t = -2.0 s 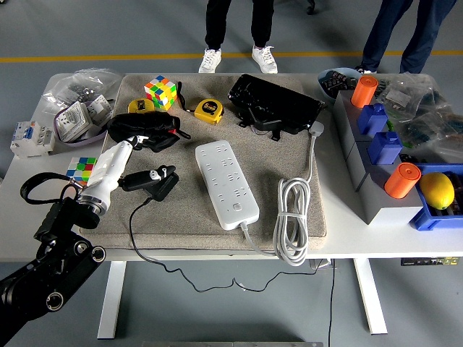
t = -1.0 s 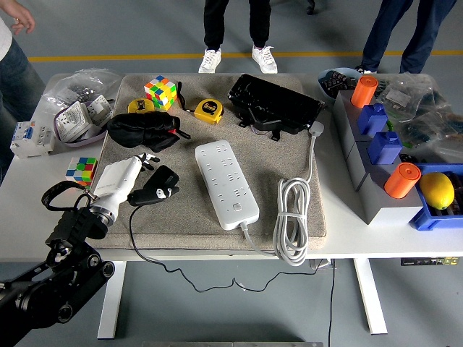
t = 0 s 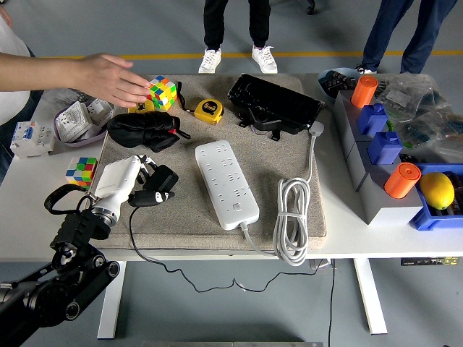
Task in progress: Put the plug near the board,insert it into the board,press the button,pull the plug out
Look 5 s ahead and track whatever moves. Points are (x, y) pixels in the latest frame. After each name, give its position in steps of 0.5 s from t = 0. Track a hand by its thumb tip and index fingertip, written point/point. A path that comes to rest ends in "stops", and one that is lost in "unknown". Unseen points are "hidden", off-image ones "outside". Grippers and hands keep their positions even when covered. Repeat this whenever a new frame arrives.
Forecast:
black power adapter plug: (161, 183) (164, 181) (179, 172) (200, 169) (211, 171) (209, 173) (205, 175) (204, 177) (203, 178) (202, 180) (200, 181)
robot hand: (174, 194)/(158, 169) (177, 189)/(163, 166) (191, 182)/(179, 157) (210, 181)/(201, 154) (220, 185)/(215, 157) (218, 186)/(213, 158) (214, 189)/(210, 161) (213, 190)/(209, 162) (211, 191)/(206, 163) (210, 192)/(205, 164) (201, 195)/(202, 166)
human hand: (133, 64)/(153, 86) (190, 114)/(213, 125) (193, 121)/(215, 145) stops

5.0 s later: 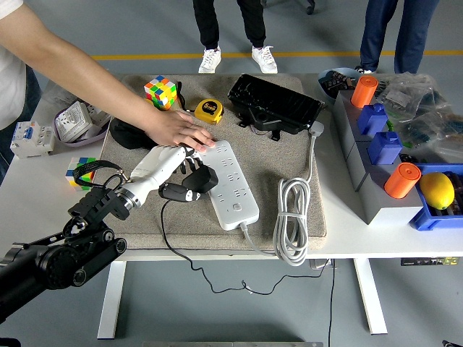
robot hand: (201, 195)/(202, 166) (205, 192)/(205, 164) (217, 188)/(210, 157) (223, 194)/(217, 154) (218, 210)/(211, 168) (211, 213)/(206, 172) (216, 213)/(210, 174) (223, 213)/(216, 172) (228, 213)/(218, 171) (241, 203)/(235, 161) (258, 217)/(254, 182)

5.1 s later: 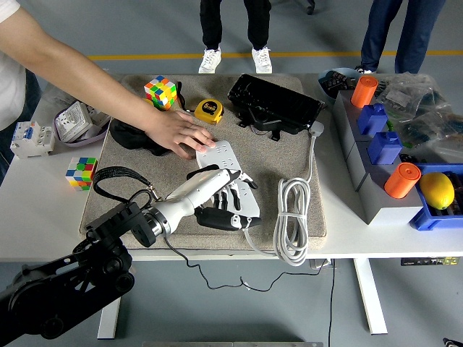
robot hand: (261, 221)/(258, 188) (230, 243)/(246, 200) (225, 247)/(242, 206) (224, 248)/(242, 208) (224, 247)/(242, 206) (234, 227)/(243, 195) (250, 194)/(245, 180) (239, 171)/(235, 152) (237, 171)/(232, 152) (242, 177)/(238, 154) (257, 216)/(259, 176)

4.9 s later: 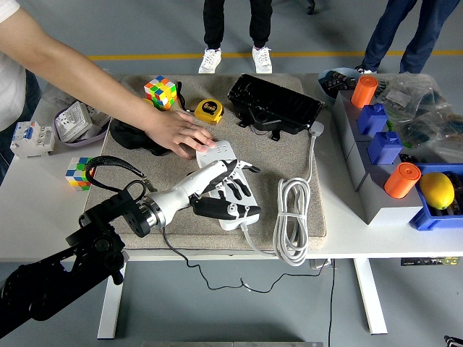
robot hand: (261, 210)/(260, 171) (238, 243)/(255, 197) (230, 243)/(248, 200) (225, 246)/(243, 206) (223, 247)/(242, 208) (238, 233)/(253, 193) (257, 202)/(257, 173) (249, 191)/(246, 153) (230, 191)/(224, 153) (220, 190)/(211, 160) (220, 188)/(208, 164)

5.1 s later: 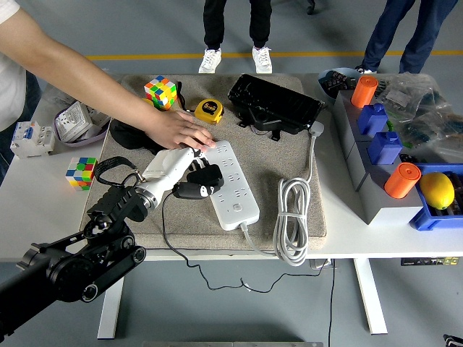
black power adapter plug: (205, 179) (206, 178) (206, 171) (190, 164) (165, 166) (164, 174) (162, 182) stops
robot hand: (220, 188)/(208, 165) (221, 187)/(210, 163) (222, 179)/(209, 156) (206, 171)/(192, 148) (180, 172)/(166, 150) (178, 179)/(164, 157) (177, 186)/(164, 161) (178, 170)/(165, 145) (154, 134)/(134, 110) (122, 114)/(94, 89) (109, 109)/(77, 83)
human hand: (193, 120)/(216, 145) (193, 120)/(216, 145) (193, 120)/(216, 144) (178, 91)/(199, 111) (148, 33)/(164, 46) outside outside outside outside outside outside

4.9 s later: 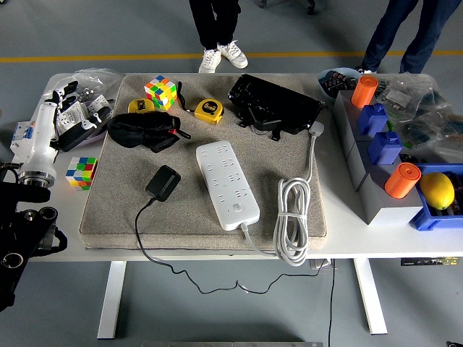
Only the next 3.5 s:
robot hand: (109, 108)/(77, 82) (108, 110)/(77, 85) (109, 113)/(79, 89) (109, 114)/(81, 92) (110, 114)/(83, 93) (111, 113)/(86, 93) (114, 113)/(90, 93) (116, 113)/(92, 93)

